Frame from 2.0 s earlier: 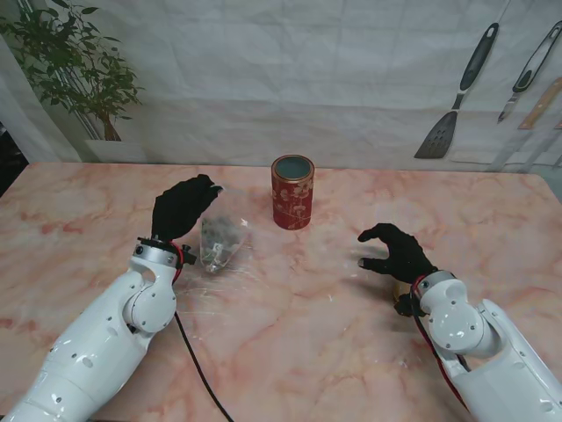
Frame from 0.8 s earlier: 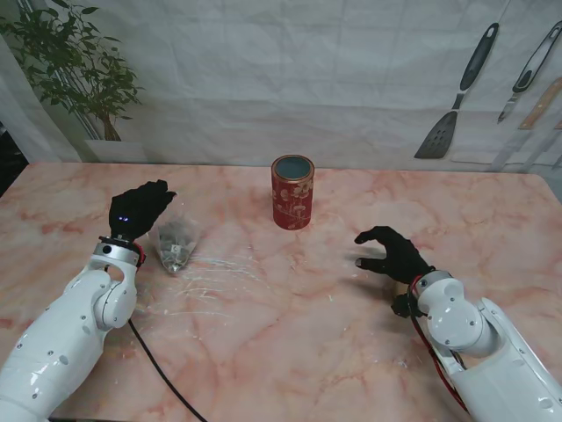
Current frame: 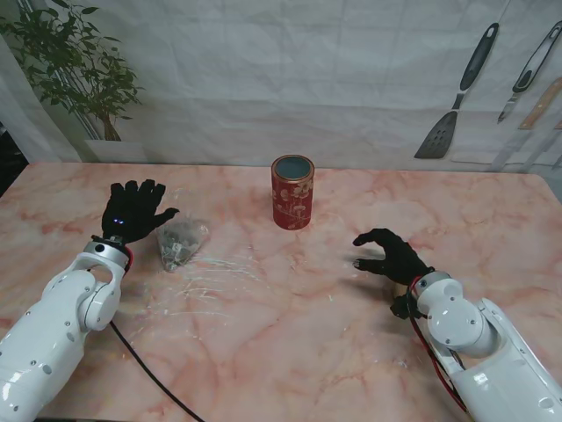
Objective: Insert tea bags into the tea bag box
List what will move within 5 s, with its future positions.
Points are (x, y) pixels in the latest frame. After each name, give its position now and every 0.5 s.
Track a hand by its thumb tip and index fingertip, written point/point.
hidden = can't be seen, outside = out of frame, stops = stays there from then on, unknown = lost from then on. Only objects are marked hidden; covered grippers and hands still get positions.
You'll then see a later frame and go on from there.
left black-gloved robot hand: (177, 210)/(162, 186) (190, 225)/(179, 195) (203, 239)/(195, 205) (208, 252)/(201, 217) (209, 256)/(203, 222) stops
right black-gloved robot hand: (354, 264)/(353, 244) (355, 265)/(354, 244) (356, 265)/(355, 244) (362, 272)/(362, 247) (373, 285)/(373, 255) (384, 302)/(385, 269) (391, 312)/(393, 279) (392, 308)/(396, 274) (393, 302)/(398, 270) (394, 295)/(400, 265) (394, 296)/(398, 266)

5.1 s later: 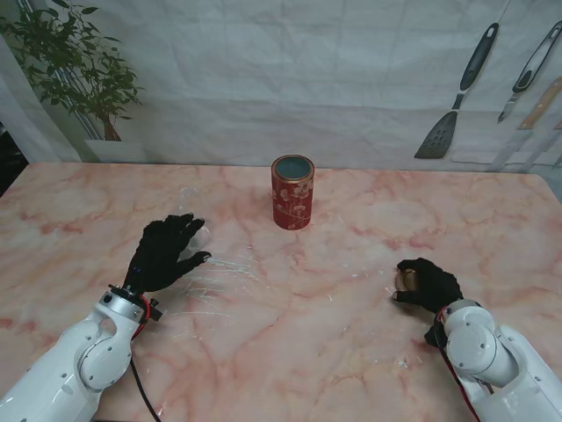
right black-gloved robot hand: (393, 296)/(398, 266) (397, 302)/(395, 266) (403, 304)/(388, 265) (407, 306)/(388, 262) (407, 303)/(387, 259) (407, 303)/(390, 258) (407, 302)/(394, 257) (406, 302)/(394, 259) (404, 303)/(394, 262) (401, 302)/(394, 265) (397, 302)/(398, 265)

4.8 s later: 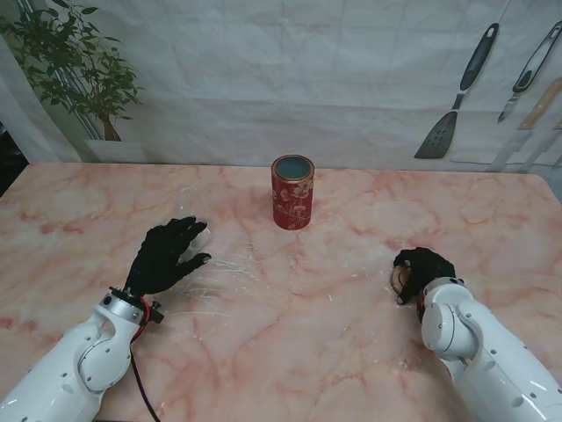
round gold lid: (410, 280) (413, 284) (406, 288) (403, 288) (399, 289) (405, 283) (415, 268) (409, 258) (397, 244) (383, 225) (369, 205)
right black-gloved robot hand: (399, 302)/(395, 265) (394, 302)/(404, 266) (382, 295)/(405, 266) (381, 287)/(403, 267) (385, 279)/(397, 268) (393, 272)/(399, 264) (400, 260)/(398, 252) (394, 249)/(391, 242) (383, 235)/(381, 226) (371, 215)/(370, 206) (360, 193)/(360, 184)

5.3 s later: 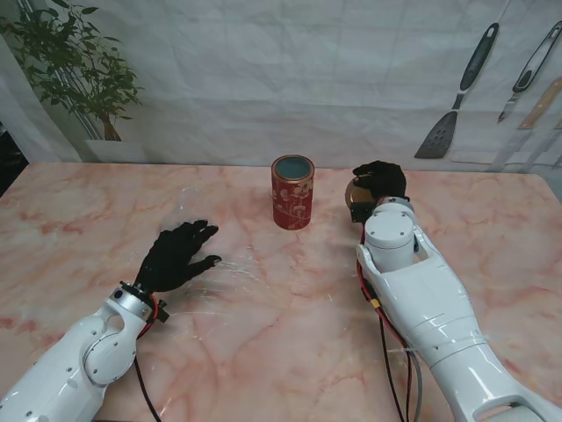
round gold lid: (362, 194) (349, 178) (335, 165) (326, 160) (313, 158) (304, 158) (298, 161) stops
left black-gloved robot hand: (220, 259)/(218, 228) (219, 261)/(216, 230) (218, 264)/(215, 232) (217, 265)/(214, 234) stops
right black-gloved robot hand: (354, 181)/(354, 172) (342, 164)/(342, 154) (330, 150)/(331, 141) (322, 144)/(323, 134) (309, 142)/(310, 132) (300, 143)/(300, 133) (293, 147)/(292, 137) (292, 147)/(292, 137) (289, 147)/(289, 139) (287, 146)/(287, 140) (281, 142)/(282, 136)

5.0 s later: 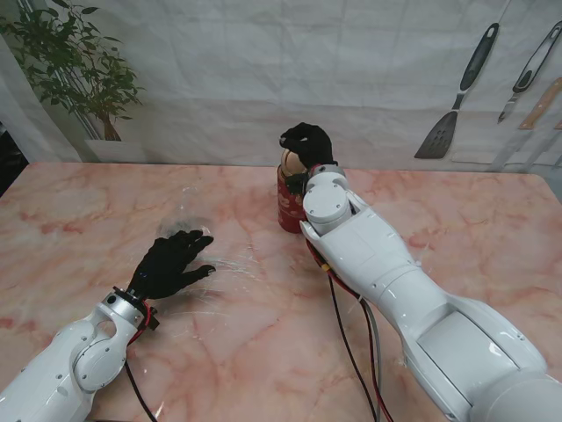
right black-gloved robot hand: (281, 142)/(282, 136) (284, 145)/(286, 139) (286, 149)/(289, 142) (288, 150)/(291, 142) (290, 152)/(294, 143) (292, 154)/(295, 144) (291, 157)/(293, 146) (289, 160)/(290, 148) (288, 162)/(289, 150) stops

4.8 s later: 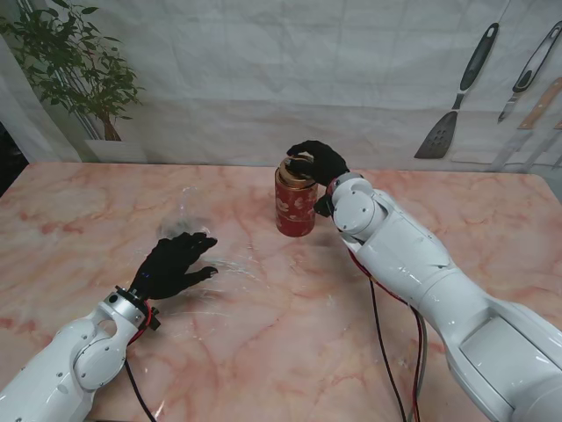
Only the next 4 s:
left black-gloved robot hand: (217, 271)/(217, 240) (217, 270)/(216, 239) (217, 270)/(216, 239) (217, 270)/(217, 239) (217, 270)/(217, 239) (218, 266)/(218, 235) (220, 262)/(220, 229) (223, 260)/(222, 226) (225, 260)/(226, 226)
right black-gloved robot hand: (286, 164)/(287, 153) (286, 165)/(287, 154) (287, 163)/(289, 151) (289, 161)/(291, 146) (290, 159)/(293, 142) (314, 156)/(318, 135) (348, 186)/(350, 159) (360, 224)/(362, 194) (360, 250)/(361, 220)

